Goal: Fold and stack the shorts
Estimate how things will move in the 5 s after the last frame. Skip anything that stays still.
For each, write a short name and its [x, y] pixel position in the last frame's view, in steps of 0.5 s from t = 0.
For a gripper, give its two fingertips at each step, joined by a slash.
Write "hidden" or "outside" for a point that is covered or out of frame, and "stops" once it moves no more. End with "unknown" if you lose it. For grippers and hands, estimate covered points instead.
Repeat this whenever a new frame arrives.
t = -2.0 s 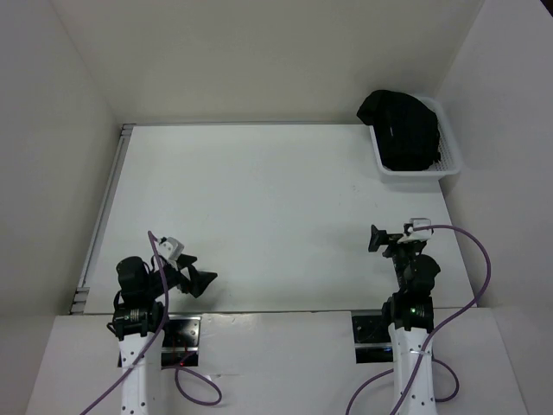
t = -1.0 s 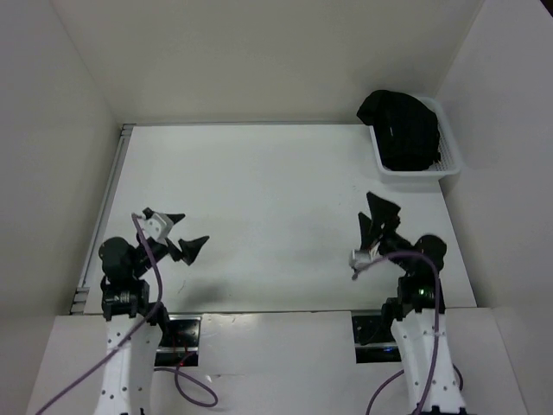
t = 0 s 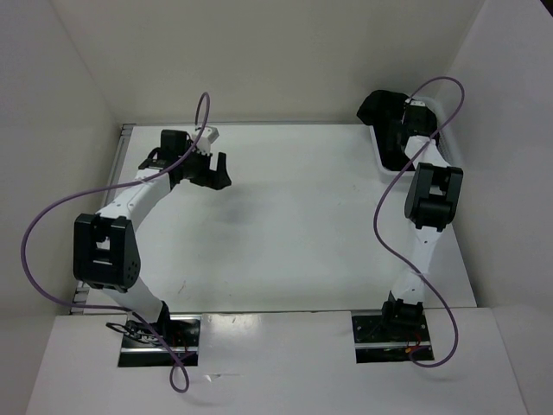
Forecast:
black shorts: [404, 130] [404, 130] [403, 129] [399, 126] [358, 113] [292, 190] [295, 206] [296, 207] [296, 207] [294, 205] [281, 176]
robot's left gripper: [210, 176]/[231, 182] [209, 177]/[230, 184] [208, 177]/[230, 184] [207, 171]/[229, 179] [188, 170]/[214, 180] [165, 165]/[194, 174] [188, 186]/[212, 195] [227, 163]/[246, 170] [250, 175]/[265, 182] [255, 178]/[255, 178] [235, 131]/[235, 131]
robot's right gripper: [394, 146]/[417, 148] [392, 148]/[412, 150] [400, 155]/[405, 155] [406, 135]/[406, 135] [367, 27]/[367, 26] [320, 128]/[324, 125] [329, 170]/[346, 160] [329, 207]/[342, 193] [332, 217]/[343, 202] [333, 221]/[341, 208] [333, 151]/[333, 151]

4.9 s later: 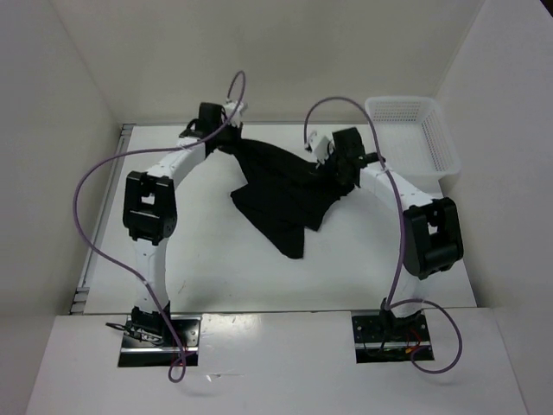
black shorts: [285, 190] [261, 112] [273, 181] [275, 188] stops
robot's left gripper: [243, 148]/[243, 148] [190, 88]/[190, 88] [193, 244]/[211, 252] [196, 227]/[215, 234] [191, 214]/[205, 217] [196, 229]/[211, 231] [205, 227]/[207, 227] [229, 209]/[234, 211] [231, 213]/[242, 219] [199, 198]/[216, 203] [211, 210]/[224, 214]
robot's right gripper: [335, 173]/[335, 173] [331, 98]/[331, 98] [327, 232]/[327, 232] [328, 230]/[328, 230] [331, 236]/[331, 236] [331, 236]/[331, 236] [330, 236]/[330, 236] [330, 236]/[330, 236] [330, 236]/[330, 236] [332, 239]/[332, 239] [332, 241]/[332, 241]

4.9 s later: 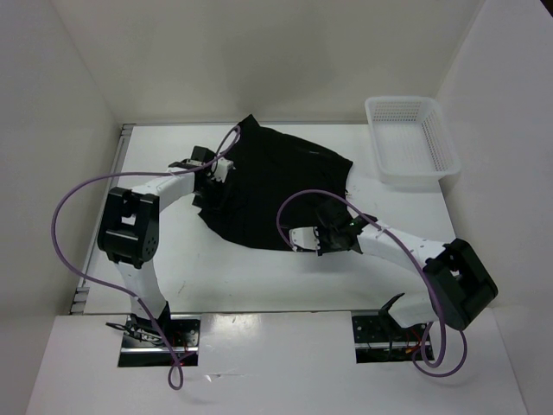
black shorts: [276, 188] [276, 190] [276, 189] [273, 199] [273, 199] [273, 199] [272, 205] [275, 216] [277, 222] stops
robot's left gripper: [210, 210]/[225, 214] [216, 218]/[216, 218] [194, 218]/[194, 218] [182, 260]/[186, 261] [191, 237]/[199, 239] [199, 254]/[199, 254] [184, 255]/[184, 255] [178, 264]/[178, 264] [183, 255]/[190, 256] [210, 175]/[220, 177] [223, 175]/[233, 178]
robot's right gripper: [332, 240]/[332, 240] [332, 241]/[332, 241] [334, 244]/[334, 244] [336, 246]/[336, 246] [336, 245]/[336, 245] [336, 246]/[336, 246] [335, 245]/[335, 245] [341, 258]/[341, 258] [334, 264]/[333, 241] [324, 193]/[337, 184] [335, 180]/[350, 175]

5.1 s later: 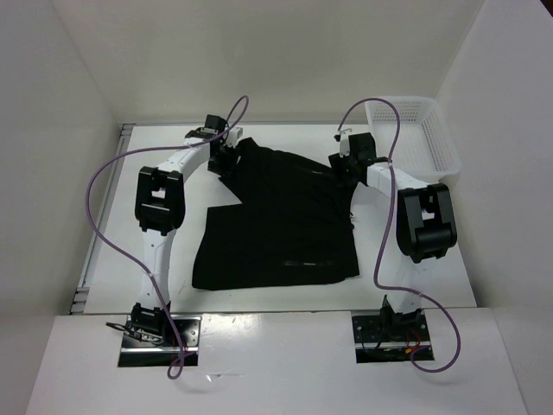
black shorts: [278, 224] [278, 224] [272, 225] [273, 223] [273, 222] [274, 219] [278, 208] [285, 198] [282, 213] [290, 230] [290, 218]
robot's left gripper: [224, 175]/[234, 178] [229, 175]/[229, 175] [202, 207]/[205, 208] [208, 154]/[223, 157] [225, 149]/[243, 153] [235, 154]/[236, 155] [235, 137]/[235, 137] [224, 117]/[224, 117] [241, 140]/[241, 140] [220, 211]/[220, 211] [216, 189]/[216, 189]
robot's right gripper: [336, 181]/[351, 176] [339, 186]/[353, 182] [339, 186]/[349, 183] [337, 176]/[348, 171] [334, 175]/[348, 168] [336, 178]/[340, 175] [338, 171]/[339, 170] [337, 156]/[339, 155] [337, 177]/[338, 176] [343, 197]/[344, 196] [332, 189]/[333, 187]

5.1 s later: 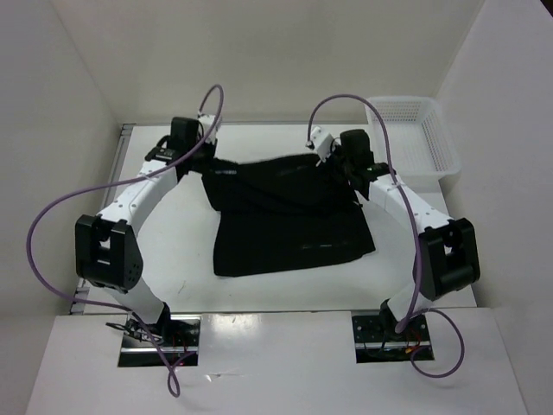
black shorts: [289, 216] [292, 230] [291, 235] stops
robot's left gripper: [213, 166]/[213, 166] [219, 221]/[219, 221] [221, 246]/[221, 246] [214, 258]/[221, 262] [210, 264]/[217, 269] [208, 272]/[216, 278] [234, 234]/[246, 243] [241, 252]/[252, 262] [239, 248]/[250, 258] stops
robot's right gripper: [330, 166]/[331, 165] [347, 206]/[348, 205] [344, 240]/[344, 237] [355, 258]/[352, 234] [315, 254]/[313, 231] [329, 246]/[336, 230] [347, 220]/[361, 213] [357, 224]/[375, 217] [354, 233]/[366, 227] [357, 235]/[357, 235] [359, 216]/[359, 216]

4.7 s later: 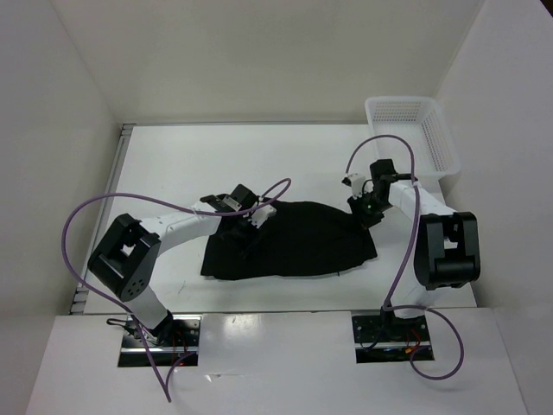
black shorts: [288, 239] [292, 236] [296, 233] [296, 232] [296, 223] [307, 205] [307, 193] [296, 188] [283, 188] stops
robot's left gripper: [238, 247]/[250, 258] [237, 247]/[249, 258] [239, 243]/[252, 254] [248, 233]/[261, 245] [238, 230]/[251, 242] [229, 223]/[245, 236] [235, 187]/[253, 196] [242, 197]/[258, 205] [244, 193]/[252, 196] [264, 166]/[277, 173] [294, 185]/[305, 192]
robot's right gripper: [355, 231]/[355, 231] [361, 214]/[367, 214] [362, 223]/[383, 219] [364, 231]/[367, 230] [359, 217]/[359, 217] [373, 191]/[374, 191] [372, 172]/[373, 172] [352, 171]/[353, 171] [328, 170]/[328, 169] stops

